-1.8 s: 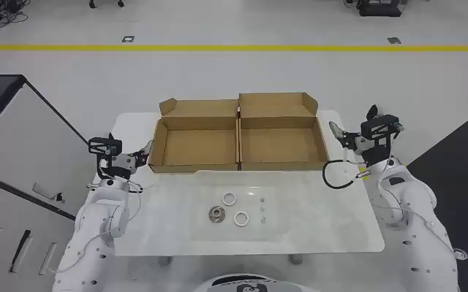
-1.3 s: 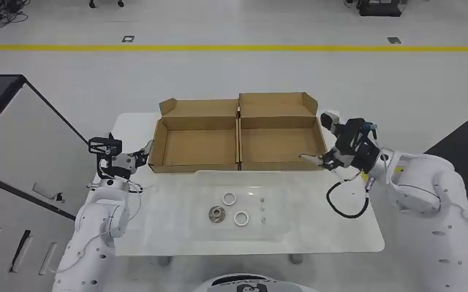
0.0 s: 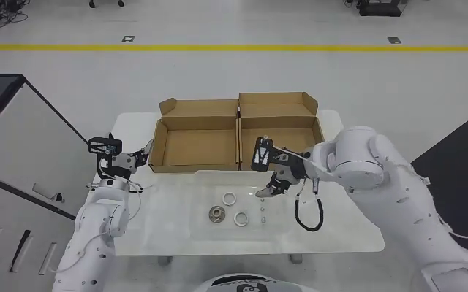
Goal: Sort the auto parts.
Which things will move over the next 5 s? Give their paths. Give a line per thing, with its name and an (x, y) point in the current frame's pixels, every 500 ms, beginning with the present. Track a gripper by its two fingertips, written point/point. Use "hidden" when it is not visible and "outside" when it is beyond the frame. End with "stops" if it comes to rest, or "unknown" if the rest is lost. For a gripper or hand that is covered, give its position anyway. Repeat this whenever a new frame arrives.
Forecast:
silver hex bolt: (263, 220) (263, 220) (263, 220) hidden hidden (263, 220) (263, 220) (263, 220) (262, 219) (258, 216) (257, 212)
robot's right gripper: (257, 200)/(266, 152) (264, 222)/(267, 177) (263, 225)/(266, 179) (263, 227)/(267, 183) (263, 226)/(267, 197) (265, 227)/(267, 208) (265, 227)/(267, 210) (264, 227)/(265, 211) (266, 219)/(266, 218) (261, 211)/(261, 211) (261, 212)/(261, 211)

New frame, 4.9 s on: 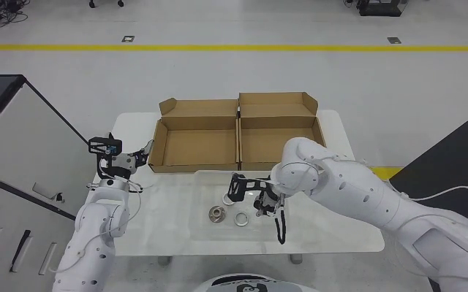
silver hex bolt: (258, 215) (257, 200) (256, 190) (265, 180) (298, 159) (331, 138) (341, 118) (304, 126) (304, 127) (315, 124) (327, 121)
robot's right gripper: (261, 211)/(261, 211) (263, 198)/(263, 197) (256, 191)/(256, 191) (253, 188)/(253, 187) (291, 162)/(290, 162) (312, 148)/(311, 148) (344, 121)/(343, 121) (280, 137)/(279, 137) (362, 119)/(361, 119) (299, 128)/(298, 128) (319, 129)/(318, 129)

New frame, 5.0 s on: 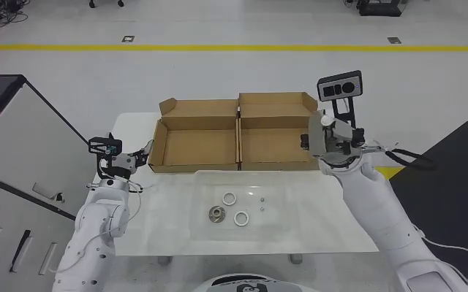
silver hex bolt: (327, 121) (331, 120) (327, 117) (310, 113) (293, 109) (297, 123) (299, 134) (300, 140) (301, 145) stops
robot's right gripper: (319, 129)/(318, 129) (327, 129)/(326, 129) (301, 118)/(300, 118) (302, 116)/(302, 116) (294, 111)/(295, 111) (294, 125)/(295, 125) (300, 138)/(300, 138) (305, 147)/(306, 147) (305, 149)/(306, 149) (294, 150)/(314, 143) (280, 134)/(314, 123)

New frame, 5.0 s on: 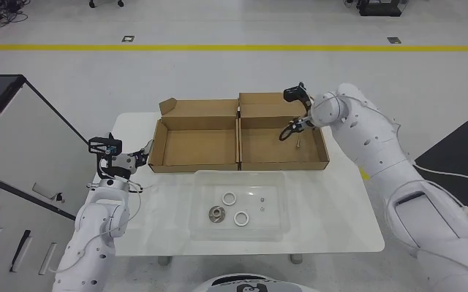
robot's right gripper: (280, 134)/(314, 123) (279, 147)/(310, 127) (264, 175)/(290, 144) (262, 181)/(285, 145) (256, 203)/(270, 162) (258, 209)/(266, 187) (261, 208)/(268, 191) (261, 206)/(268, 194) (261, 205)/(268, 193) (262, 205)/(268, 195) (265, 199)/(266, 198)

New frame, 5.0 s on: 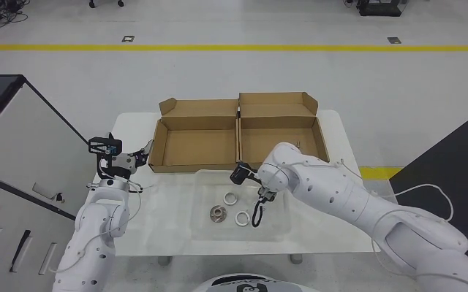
silver socket-head bolt: hidden (253, 193) (254, 190) (259, 174) (266, 157) (292, 148) (318, 139) (339, 124) (339, 104) (302, 101) (339, 84)
robot's right gripper: (265, 199)/(266, 198) (259, 190)/(259, 190) (256, 192)/(256, 192) (261, 175)/(261, 175) (262, 157)/(262, 157) (271, 155)/(271, 155) (292, 154)/(291, 154) (347, 131)/(346, 131) (327, 108)/(326, 108) (293, 109)/(292, 109) (328, 91)/(327, 91)

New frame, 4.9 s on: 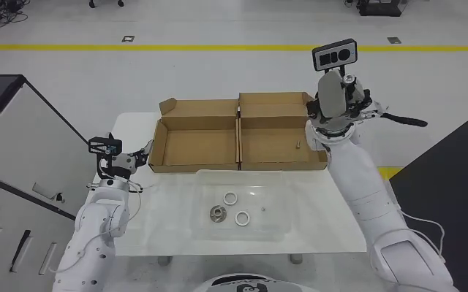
silver socket-head bolt: (349, 80) (299, 101) (318, 98) (321, 99) (294, 110) (292, 119) (292, 132) (294, 141) (296, 149) stops
robot's right gripper: (341, 86)/(340, 86) (294, 108)/(293, 108) (323, 104)/(322, 104) (314, 104)/(313, 104) (290, 122)/(290, 122) (295, 120)/(295, 120) (290, 137)/(291, 137) (297, 146)/(297, 146) (303, 154)/(304, 154) (303, 155)/(303, 155) (293, 155)/(311, 151)

